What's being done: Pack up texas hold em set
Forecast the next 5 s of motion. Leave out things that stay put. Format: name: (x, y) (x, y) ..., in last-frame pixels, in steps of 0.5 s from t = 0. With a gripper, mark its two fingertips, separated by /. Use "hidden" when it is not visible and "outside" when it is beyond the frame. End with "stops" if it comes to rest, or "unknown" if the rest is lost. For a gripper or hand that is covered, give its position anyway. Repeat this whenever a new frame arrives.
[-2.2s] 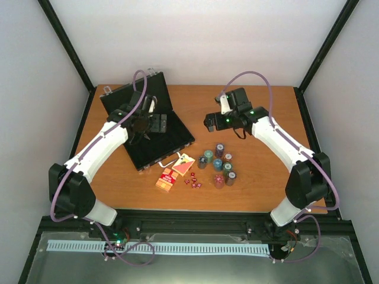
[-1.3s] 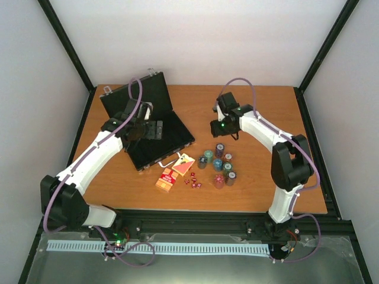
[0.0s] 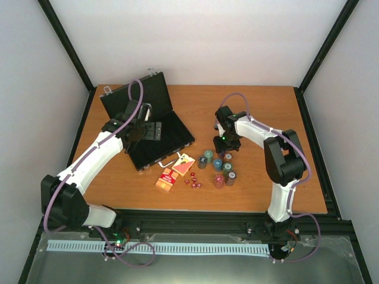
purple chip stack: (220, 150) (215, 131) (201, 123) (188, 120) (174, 118) (174, 120) stops
robot's left gripper: (137, 129)/(159, 130) (137, 129)/(159, 131) (138, 139)/(159, 140) (139, 143)/(160, 144) (139, 143)/(160, 144) (140, 144)/(161, 144) (140, 143)/(161, 143) (142, 140)/(163, 141) stops
robot's right gripper: (217, 152)/(227, 150) (214, 133)/(221, 132) (184, 114)/(190, 114) (169, 111)/(175, 111) (170, 115)/(176, 115) (168, 114)/(180, 113) (183, 123)/(197, 118) (211, 152)/(225, 144) (217, 153)/(229, 147) (207, 156)/(218, 150) (201, 154)/(212, 149)

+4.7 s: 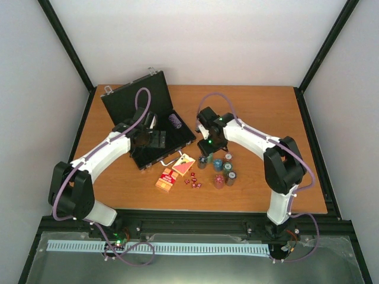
light green chip stack: (208, 156) (208, 157) (209, 156) (200, 137) (181, 126) (181, 129) (184, 133) stops
orange chip stack: (227, 159) (227, 159) (227, 159) (227, 159) (227, 159) (227, 159) (227, 159) (227, 159) (227, 159) (226, 154) (214, 135)
robot's left gripper: (143, 140)/(164, 141) (143, 140)/(164, 141) (143, 139)/(164, 139) (143, 139)/(164, 139) (143, 142)/(164, 142) (142, 143)/(162, 143) (142, 143)/(162, 143) (139, 141)/(160, 142) (139, 141)/(161, 141) (139, 142)/(160, 142) (129, 140)/(149, 136)
robot's right gripper: (203, 154)/(213, 149) (202, 156)/(213, 152) (205, 155)/(212, 152) (196, 137)/(203, 134) (177, 124)/(184, 122) (178, 126)/(185, 125) (179, 129)/(191, 125) (195, 136)/(211, 131) (219, 156)/(236, 152) (224, 159)/(232, 157) (207, 123)/(214, 123)

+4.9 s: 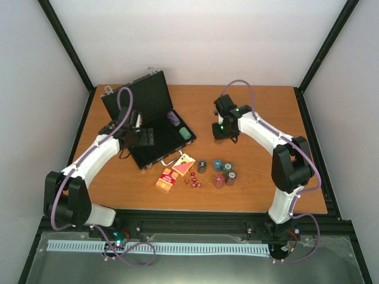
orange chip stack: (219, 136) (198, 131) (178, 126) (166, 123) stops
black chip stack: (201, 166) (201, 166) (201, 166) (201, 166) (201, 166) (201, 166) (201, 166) (202, 166) (199, 153) (191, 145) (182, 139)
robot's left gripper: (132, 141)/(153, 138) (130, 142)/(150, 137) (129, 148)/(149, 142) stops
robot's right gripper: (215, 137)/(223, 136) (172, 114)/(178, 114) (159, 114)/(166, 113) (162, 119)/(169, 117) (159, 119)/(172, 114) (181, 137)/(199, 128) (198, 165)/(211, 156) (199, 169)/(208, 163) (200, 164)/(206, 160) (178, 133)/(184, 130) (171, 131)/(178, 128)

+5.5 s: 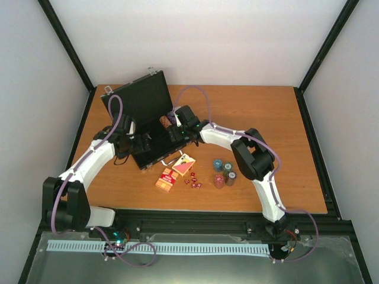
dark green chip stack: (227, 169) (227, 169) (227, 169) (227, 169) (227, 169) (221, 146) (186, 126) (155, 129) (143, 133) (139, 135) (140, 138)
blue chip stack: (218, 164) (218, 164) (218, 164) (218, 164) (215, 160) (214, 157) (214, 157) (214, 157) (214, 157) hidden hidden
robot's left gripper: (130, 151)/(150, 145) (130, 151)/(150, 145) (130, 151)/(150, 145) (130, 152)/(150, 146) (130, 152)/(150, 146) (130, 151)/(150, 145) (120, 152)/(138, 141) (113, 159)/(129, 145) (113, 168)/(130, 153) (114, 169)/(130, 154) (115, 171)/(132, 156)
robot's right gripper: (168, 133)/(183, 126) (178, 130)/(197, 122) (215, 155)/(231, 150) (222, 167)/(236, 163) (223, 166)/(230, 164) (223, 151)/(231, 149) (187, 121)/(194, 121) (144, 118)/(151, 116) (140, 130)/(146, 127) (137, 130)/(143, 127) (134, 141)/(145, 134)

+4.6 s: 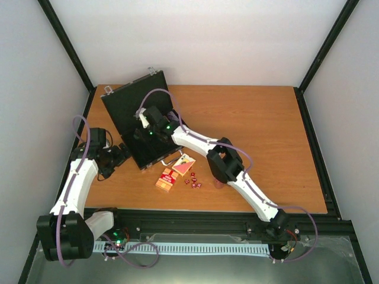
blue chip stack: hidden hidden hidden (214, 157) (216, 157) (214, 152) (182, 142) (152, 141) (146, 146) stops
robot's right gripper: (135, 134)/(141, 130) (134, 147)/(148, 137) (135, 136)/(151, 126) (194, 144)/(212, 137) (210, 155)/(221, 151) (211, 156)/(218, 154) (184, 135)/(191, 132) (146, 133)/(153, 131) (141, 145)/(147, 142) (142, 144)/(149, 142) (139, 147)/(151, 143)

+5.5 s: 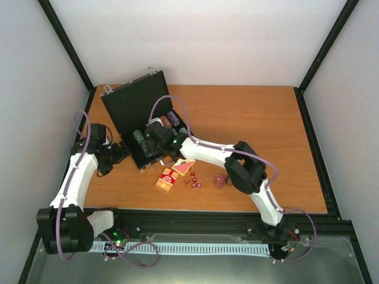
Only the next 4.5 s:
brown chip stack: (231, 178) (231, 178) (231, 178) (228, 177) (188, 145) (147, 131) (130, 139) hidden hidden (133, 145)
robot's left gripper: (113, 167)/(130, 153) (115, 165)/(132, 152) (117, 167)/(134, 153) (117, 167)/(134, 153) (115, 161)/(132, 147) (104, 133)/(121, 119) (104, 132)/(122, 119) (106, 135)/(124, 121) stops
robot's right gripper: (145, 144)/(164, 137) (206, 161)/(227, 159) (224, 174)/(243, 176) (226, 172)/(235, 174) (194, 131)/(203, 132) (141, 126)/(148, 125) (124, 137)/(131, 135) (125, 138)/(133, 135) (120, 145)/(135, 137) (158, 139)/(175, 132)

